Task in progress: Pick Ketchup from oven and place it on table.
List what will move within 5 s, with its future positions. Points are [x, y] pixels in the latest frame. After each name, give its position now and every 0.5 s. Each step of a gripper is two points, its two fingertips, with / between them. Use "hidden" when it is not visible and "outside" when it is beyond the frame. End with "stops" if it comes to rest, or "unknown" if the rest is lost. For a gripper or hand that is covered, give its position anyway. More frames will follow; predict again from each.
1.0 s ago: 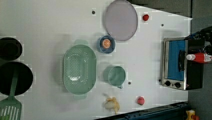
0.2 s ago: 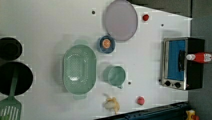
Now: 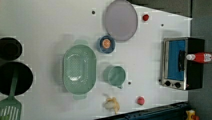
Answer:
red ketchup bottle: [201, 58] [201, 58] [201, 58] [201, 58] [199, 59] [201, 59] [208, 61] [211, 64] [195, 56] [164, 62] [150, 63]
black robot gripper: outside [203, 58]/[210, 75] outside [208, 51]/[206, 66] [204, 52]/[203, 67] [203, 53]/[202, 65] outside outside [184, 43]/[197, 57] [158, 52]/[170, 63] [146, 56]/[156, 66]

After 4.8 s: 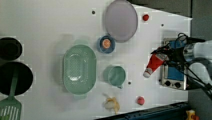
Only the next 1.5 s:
red ketchup bottle: [156, 61] [142, 65] [136, 67] [136, 67]
black robot gripper: [150, 54]/[162, 64] [138, 59]/[147, 69] [143, 53]/[151, 64] [182, 37]/[188, 53]

